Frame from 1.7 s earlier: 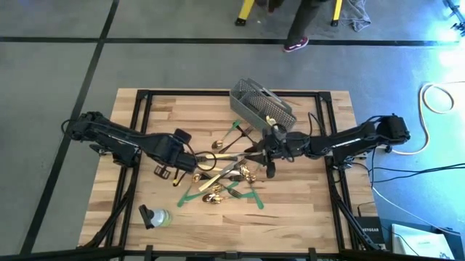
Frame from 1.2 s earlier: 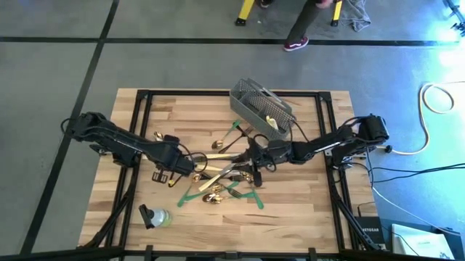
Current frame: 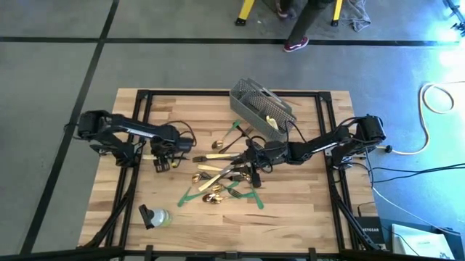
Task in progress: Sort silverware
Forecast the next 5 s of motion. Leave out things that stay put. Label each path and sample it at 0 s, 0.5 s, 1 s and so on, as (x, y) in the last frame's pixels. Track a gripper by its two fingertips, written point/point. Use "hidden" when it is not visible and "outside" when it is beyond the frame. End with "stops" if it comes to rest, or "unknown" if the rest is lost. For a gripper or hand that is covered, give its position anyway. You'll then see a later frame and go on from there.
cream-handled knife: (166, 157) (166, 158) (166, 159) (169, 160) (173, 165) stops
robot's left gripper: (155, 151)/(156, 160) (151, 156)/(152, 164) (151, 159)/(152, 161) (156, 160)/(156, 161) (164, 161)/(164, 161) (187, 159)/(187, 159) (183, 159)/(186, 164) (174, 159)/(180, 166) (169, 164)/(173, 170) stops
robot's right gripper: (231, 169)/(231, 165) (231, 169)/(231, 165) (231, 169)/(231, 165) (231, 169)/(231, 165) (232, 171)/(231, 167) (232, 174)/(231, 170) (232, 175)/(231, 170) (233, 179)/(232, 174) stops

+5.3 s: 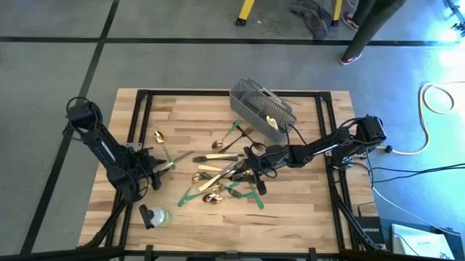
cream-handled knife: (174, 162) (175, 160) (176, 159) (176, 159) (179, 157) (186, 151) (201, 137) (229, 125) (254, 116) (271, 110) (277, 113)
robot's left gripper: (167, 162)/(170, 168) (168, 161)/(171, 167) (169, 164)/(170, 166) (169, 164)/(171, 166) (174, 164)/(175, 166) (177, 155)/(178, 157) (194, 141)/(194, 144) (214, 128)/(215, 130) (248, 108)/(248, 111) (255, 106)/(254, 108) (260, 112)/(259, 114)
robot's right gripper: (233, 180)/(232, 176) (233, 180)/(232, 175) (233, 180)/(232, 175) (233, 179)/(231, 175) (238, 176)/(237, 171) (259, 180)/(257, 173) (276, 208)/(273, 202) (296, 235)/(291, 230) (295, 235)/(291, 229) (293, 226)/(289, 221) (292, 226)/(289, 221)

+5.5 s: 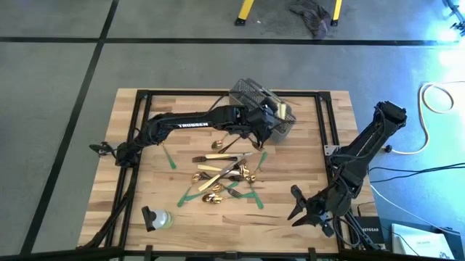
robot's left gripper: (264, 112)/(262, 113) (266, 115)/(264, 116) (267, 116)/(263, 118) (273, 115)/(270, 120) (267, 124)/(266, 128) (261, 137)/(260, 139) (260, 144)/(259, 145) (261, 158)/(261, 159) (247, 160)/(247, 160) (231, 159)/(231, 159) (227, 154)/(227, 154)
robot's right gripper: (292, 226)/(289, 221) (291, 227)/(287, 223) (290, 227)/(287, 223) (290, 227)/(287, 223) (290, 227)/(287, 223) (288, 226)/(285, 221) (279, 223)/(276, 218) (275, 221)/(273, 216) (270, 213)/(268, 207) (260, 184)/(259, 179) (257, 176)/(255, 172)

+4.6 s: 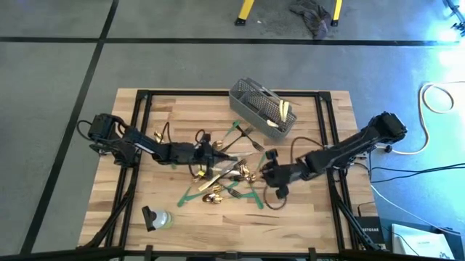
green-handled gold spoon: (258, 167) (258, 167) (258, 167) hidden hidden hidden hidden hidden (254, 82) hidden hidden
robot's right gripper: (261, 178)/(260, 174) (259, 174)/(256, 170) (259, 171)/(257, 169) (257, 172)/(255, 170) (257, 172)/(257, 172) (256, 170)/(256, 170) (248, 121)/(248, 121) (254, 80)/(254, 80) (255, 81)/(255, 81) (258, 85)/(258, 85) (260, 86)/(259, 85)

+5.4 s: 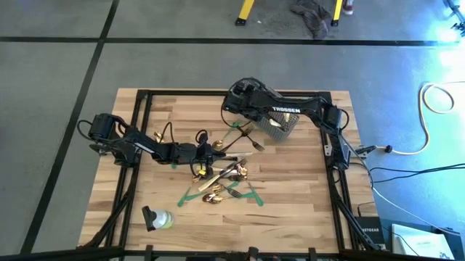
black fork: (215, 159) (215, 159) (215, 159) (215, 159) (215, 159) (215, 159) (215, 159) (215, 159) (217, 159) (221, 143) (224, 128)
robot's left gripper: (226, 154)/(226, 154) (223, 155)/(223, 155) (219, 157)/(219, 157) (216, 160)/(216, 160) (215, 159)/(215, 159) (215, 156)/(215, 160) (212, 156)/(213, 161) (211, 159)/(211, 159) (214, 164)/(214, 164) (217, 159)/(217, 159) (223, 134)/(223, 134)
robot's right gripper: (259, 87)/(256, 85) (252, 99)/(248, 98) (267, 104)/(265, 101) (266, 139)/(266, 135) (266, 141)/(266, 138) (266, 142)/(266, 139) (266, 142)/(266, 139) (266, 142)/(266, 139) (268, 146)/(267, 142) (281, 149)/(281, 145) (272, 170)/(272, 167)

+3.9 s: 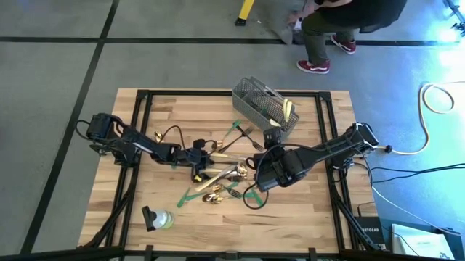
black fork: (217, 162) (220, 146) (223, 131) (231, 112) (242, 92) (248, 76) (250, 70) stops
robot's left gripper: (214, 163)/(214, 163) (216, 162)/(216, 162) (223, 142)/(223, 142) (220, 115)/(220, 115) (237, 94)/(237, 94) (245, 80)/(245, 80) (248, 73)/(248, 73) stops
robot's right gripper: (267, 143)/(266, 140) (275, 148)/(275, 144) (275, 166)/(276, 162) (249, 175)/(249, 171) (252, 127)/(254, 124) (264, 81)/(264, 81) (268, 68)/(268, 68) (261, 63)/(261, 63) (254, 62)/(254, 62) (250, 62)/(250, 62) (249, 63)/(249, 63)

